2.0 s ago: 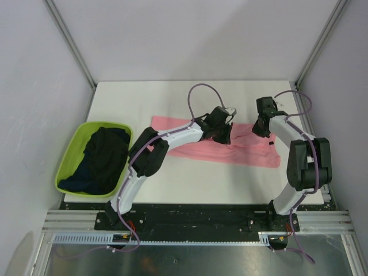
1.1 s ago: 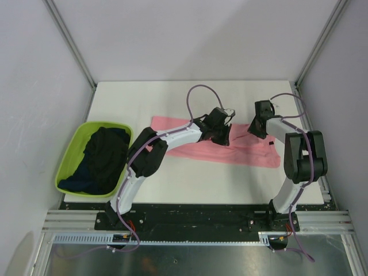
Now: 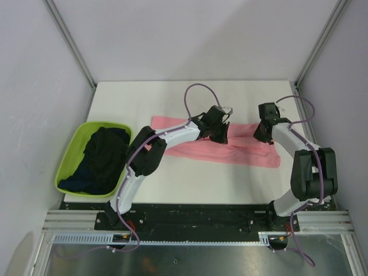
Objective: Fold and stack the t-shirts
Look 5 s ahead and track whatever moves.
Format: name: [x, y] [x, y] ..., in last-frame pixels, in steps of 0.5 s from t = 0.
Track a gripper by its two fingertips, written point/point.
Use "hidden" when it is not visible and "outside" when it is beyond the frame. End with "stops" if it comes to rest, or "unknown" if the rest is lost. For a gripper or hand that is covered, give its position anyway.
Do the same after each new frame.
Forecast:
pink t-shirt: [214, 141] [214, 141] [214, 141] [214, 141] [214, 141] [214, 141] [214, 141] [210, 129] [207, 121] [211, 122] [214, 124]
robot's left gripper: [227, 142]/[227, 142] [225, 142]/[229, 144] [212, 131]/[218, 132] [206, 135]/[211, 136] [195, 129]/[200, 129] [184, 138]/[190, 138] [184, 136]/[189, 136] [176, 134]/[182, 135] [173, 141]/[180, 141] [179, 153]/[186, 155] [182, 157]/[184, 157]
robot's right gripper: [259, 140]/[259, 140] [258, 152]/[259, 153] [259, 144]/[265, 147] [239, 147]/[244, 149] [242, 151]/[248, 153] [251, 161]/[256, 167] [254, 157]/[259, 164] [255, 130]/[259, 135] [249, 104]/[255, 108] [258, 108]/[266, 114] [262, 109]/[268, 114]

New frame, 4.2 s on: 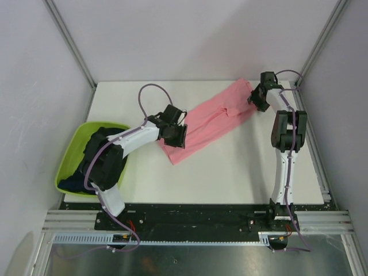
pink t-shirt: [209, 121] [212, 123] [216, 124] [219, 126] [224, 135] [224, 137] [224, 137] [224, 137] [224, 137] [226, 138] [227, 139]
robot's left gripper: [177, 146]/[184, 147] [178, 156]/[185, 158] [186, 160]/[186, 160] [206, 169]/[206, 169] [227, 184]/[233, 186] [197, 165]/[205, 166] [182, 161]/[188, 162] [193, 171]/[197, 172] [191, 171]/[196, 173] [180, 170]/[187, 172] [184, 175]/[189, 176]
robot's right gripper: [251, 104]/[259, 110] [261, 109]/[267, 114] [263, 109]/[269, 114] [268, 110]/[276, 118] [270, 121]/[279, 130] [241, 148]/[250, 155] [222, 185]/[228, 188] [221, 189]/[226, 193] [218, 191]/[220, 192] [227, 195]/[227, 195] [229, 196]/[229, 196]

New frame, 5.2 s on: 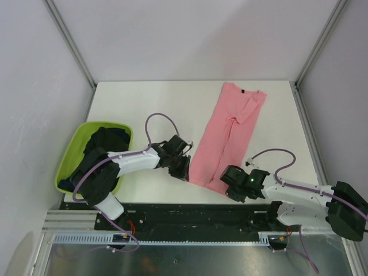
pink t-shirt: [227, 139] [229, 136] [232, 133] [231, 135] [231, 132] [231, 131] [231, 129] stops
robot's left gripper: [186, 179]/[188, 180] [186, 186]/[186, 186] [199, 166]/[199, 166] [208, 146]/[208, 146] [213, 133]/[213, 133] [218, 124]/[218, 124] [215, 123]/[215, 123] [208, 123]/[219, 122] [214, 127]/[214, 127] [207, 142]/[208, 142] [200, 147]/[204, 147]
robot's right gripper: [229, 196]/[229, 196] [231, 204]/[231, 204] [235, 184]/[235, 184] [245, 158]/[245, 158] [244, 147]/[244, 147] [247, 139]/[247, 139] [249, 137]/[249, 137] [249, 129]/[256, 135] [235, 135]/[235, 135] [235, 135]/[236, 136] [244, 131]/[246, 132]

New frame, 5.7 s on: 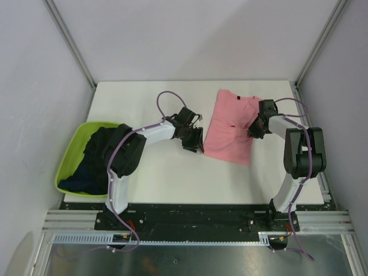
pink t-shirt: [233, 128] [233, 128] [233, 128] [233, 128] [233, 128] [233, 128] [231, 130] [223, 142] [223, 143] [224, 135] [223, 128]
robot's left gripper: [197, 152]/[204, 152] [199, 152]/[204, 152] [201, 153]/[206, 153] [201, 153]/[206, 153] [201, 153]/[206, 153] [202, 153]/[205, 153] [202, 156]/[202, 156] [195, 173]/[195, 173] [202, 155]/[202, 155] [203, 118]/[203, 118] [201, 108]/[201, 108]
robot's right gripper: [249, 134]/[250, 135] [254, 129]/[256, 131] [249, 164]/[252, 167] [246, 163]/[251, 166] [245, 162]/[249, 165] [247, 163]/[247, 163] [247, 165]/[247, 165] [248, 177]/[248, 177] [251, 155]/[251, 155] [249, 125]/[249, 125] [244, 109]/[244, 109]

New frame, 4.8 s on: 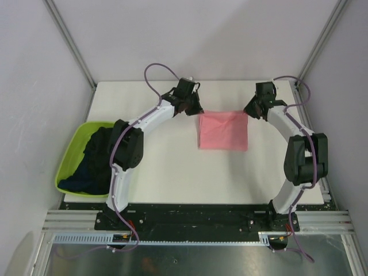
pink t-shirt: [224, 131] [220, 123] [220, 122] [220, 122] [220, 122] [220, 122] [220, 122] [220, 122] [220, 122] [220, 122] [226, 118]
robot's left gripper: [202, 112]/[202, 112] [198, 106]/[198, 106] [197, 106]/[198, 106] [193, 109]/[197, 107] [205, 101]/[206, 100] [202, 110]/[202, 110] [200, 109]/[202, 108] [193, 101]/[198, 99] [189, 108]/[193, 106] [183, 114]/[188, 112] [180, 117]/[184, 116]
robot's right gripper: [246, 112]/[246, 112] [239, 105]/[239, 105] [239, 105]/[239, 105] [236, 101]/[239, 103] [232, 103]/[234, 104] [237, 105]/[239, 106] [239, 102]/[242, 104] [241, 104]/[248, 108] [237, 110]/[246, 113] [237, 112]/[240, 113] [244, 108]/[244, 108]

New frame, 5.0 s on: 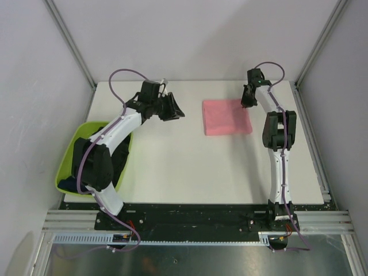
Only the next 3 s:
pink t-shirt: [227, 117] [244, 108] [257, 102] [265, 97] [269, 95] stops
robot's left gripper: [180, 117]/[184, 115] [179, 118]/[184, 116] [180, 120]/[184, 118] [182, 120]/[185, 118] [182, 119]/[186, 118] [181, 120]/[187, 118] [166, 122]/[183, 118]
robot's right gripper: [245, 107]/[245, 107] [266, 101]/[266, 101] [276, 93]/[276, 93] [284, 88]/[284, 88] [287, 83]/[287, 83] [275, 83]/[292, 85] [232, 82]/[250, 88]

